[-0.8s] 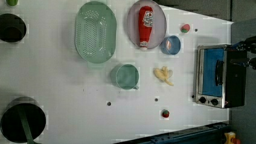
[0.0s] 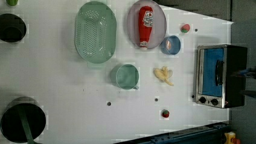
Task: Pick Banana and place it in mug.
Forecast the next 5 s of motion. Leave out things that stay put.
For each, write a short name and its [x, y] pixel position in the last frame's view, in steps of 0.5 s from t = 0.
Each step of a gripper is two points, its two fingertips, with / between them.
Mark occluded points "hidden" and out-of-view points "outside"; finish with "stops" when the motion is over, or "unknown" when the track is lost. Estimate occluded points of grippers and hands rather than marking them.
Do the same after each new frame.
peeled toy banana: [164, 75] [164, 75] [164, 75] [162, 76] [164, 76] [179, 78] [209, 71] [199, 75] [162, 89] [144, 85] [135, 80]
black robot gripper: [232, 74]/[240, 92] [189, 80]/[200, 92] [167, 76]/[178, 84] [161, 74]/[171, 80] [160, 75]/[167, 79] [175, 77]/[182, 81] [207, 70]/[212, 73] [196, 75]/[201, 78] [157, 90]/[164, 93] [140, 84]/[145, 87] [136, 81]/[144, 85]

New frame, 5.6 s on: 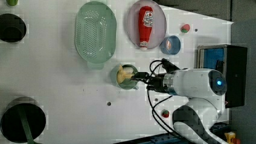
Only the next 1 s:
black robot gripper: [130, 78]/[143, 82] [182, 62]/[196, 77] [244, 62]/[251, 83]

